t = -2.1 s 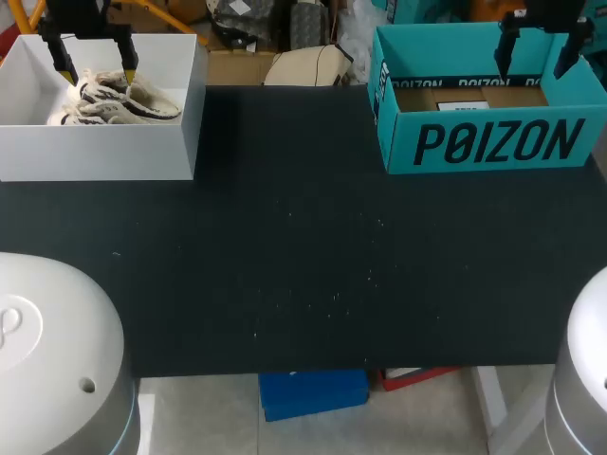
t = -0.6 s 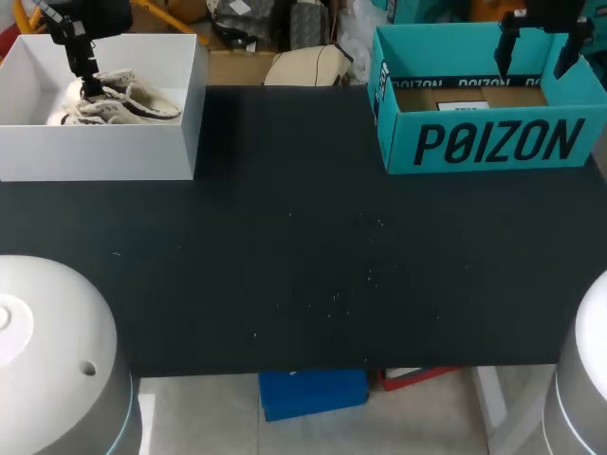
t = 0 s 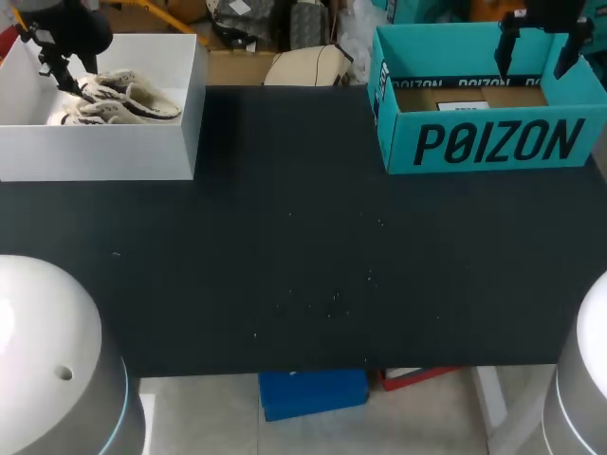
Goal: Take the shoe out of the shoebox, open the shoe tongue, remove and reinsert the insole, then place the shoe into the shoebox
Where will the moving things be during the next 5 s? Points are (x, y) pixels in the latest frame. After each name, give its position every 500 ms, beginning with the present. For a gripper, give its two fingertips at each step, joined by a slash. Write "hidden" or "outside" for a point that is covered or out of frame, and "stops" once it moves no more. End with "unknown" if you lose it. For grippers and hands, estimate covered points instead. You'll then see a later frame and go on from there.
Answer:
black and white canvas shoe: (106, 129) (106, 129) (106, 129) (106, 129) (106, 129) (106, 129) (106, 129) (106, 128) (99, 110) (121, 96) (163, 87)
robot's left gripper: (93, 73)/(81, 94) (106, 88)/(89, 100) (120, 97)/(108, 109) (121, 110)/(110, 122) (119, 116)/(111, 126) (121, 120)/(113, 130) (119, 126)/(116, 129) (119, 126)/(117, 129) (108, 106)/(106, 108) (100, 60)/(98, 63) (172, 68)/(170, 70)

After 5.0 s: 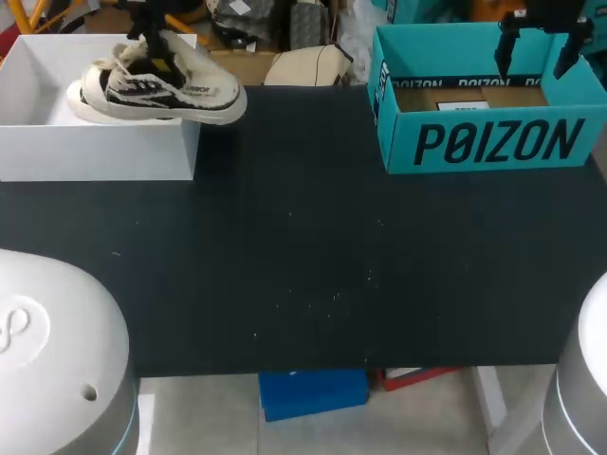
black and white canvas shoe: (163, 87) (254, 139) (306, 191) (309, 225) (306, 233) stops
robot's left gripper: (172, 68)/(170, 70) (259, 123)/(258, 125) (311, 176)/(310, 179) (311, 214)/(311, 216) (318, 192)/(315, 207) (290, 160)/(280, 191) (261, 172)/(255, 210) (255, 172)/(255, 214) stops
robot's right gripper: (503, 78)/(551, 77) (503, 78)/(551, 77) (503, 78)/(551, 77) (503, 78)/(551, 77) (503, 78)/(551, 77) (503, 78)/(551, 77) (503, 78)/(551, 77) (503, 78)/(551, 77) (477, 70)/(523, 64) (444, 98)/(480, 74) (412, 134)/(428, 100)

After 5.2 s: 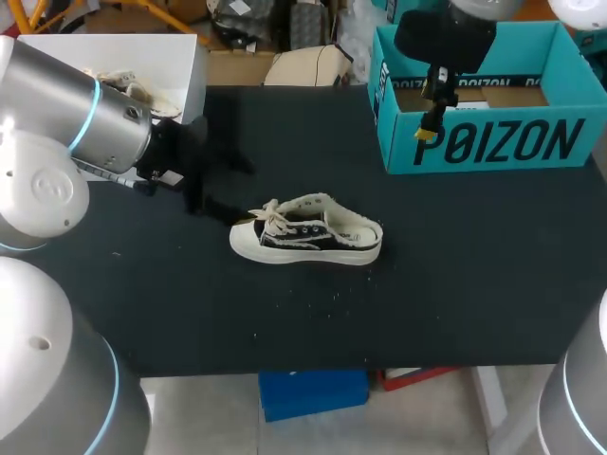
robot's right gripper: (420, 138)/(426, 102) (438, 141)/(417, 107) (441, 138)/(416, 106) (415, 165)/(402, 129) (385, 210)/(383, 168) (373, 233)/(375, 191) (370, 244)/(373, 206) (362, 255)/(364, 218) (353, 261)/(357, 225) (349, 263)/(353, 228) (349, 260)/(353, 229)

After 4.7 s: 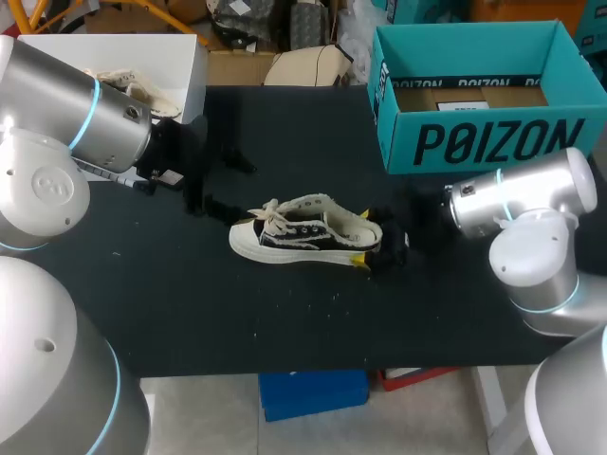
robot's left gripper: (254, 173)/(255, 216) (253, 177)/(264, 214) (261, 177)/(278, 214) (256, 177)/(283, 206) (252, 183)/(293, 200) (271, 189)/(319, 196) (284, 197)/(330, 212) (285, 208)/(328, 226) (297, 213)/(321, 226) (307, 219)/(308, 219) (299, 198)/(300, 199)

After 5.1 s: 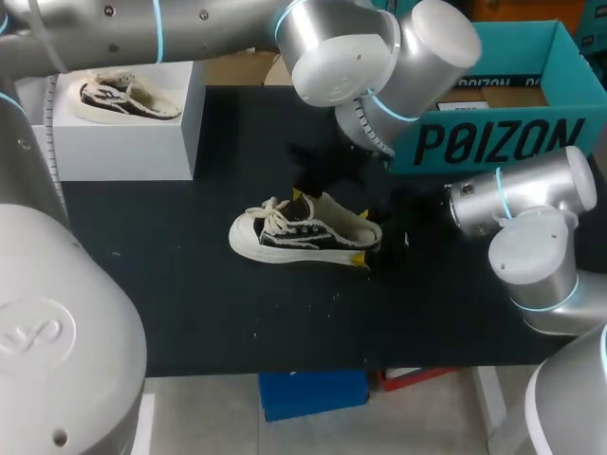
robot's left gripper: (295, 196)/(297, 196) (278, 192)/(279, 193) (258, 197)/(259, 197) (247, 203)/(248, 204) (236, 205)/(246, 208) (209, 203)/(252, 215) (192, 217)/(238, 227) (189, 219)/(235, 229) (235, 180)/(257, 188) (298, 181)/(298, 181) (305, 181)/(305, 181)

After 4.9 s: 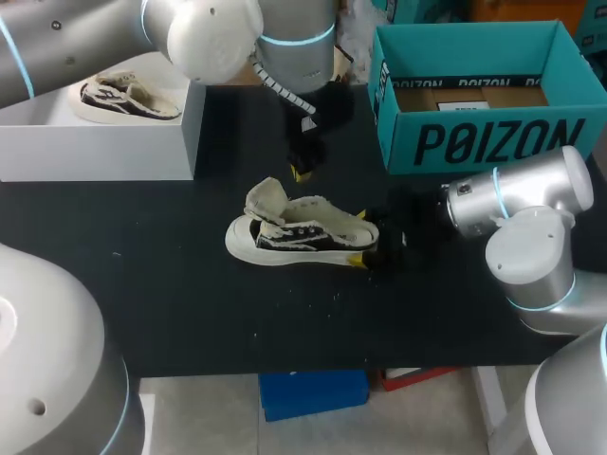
robot's left gripper: (305, 181)/(305, 181) (313, 183)/(313, 183) (318, 196)/(318, 196) (312, 201)/(312, 201) (306, 197)/(306, 197) (319, 209)/(319, 209) (324, 237)/(324, 237) (323, 254)/(323, 254) (321, 256)/(321, 256) (321, 254)/(320, 257) (315, 251)/(315, 259)

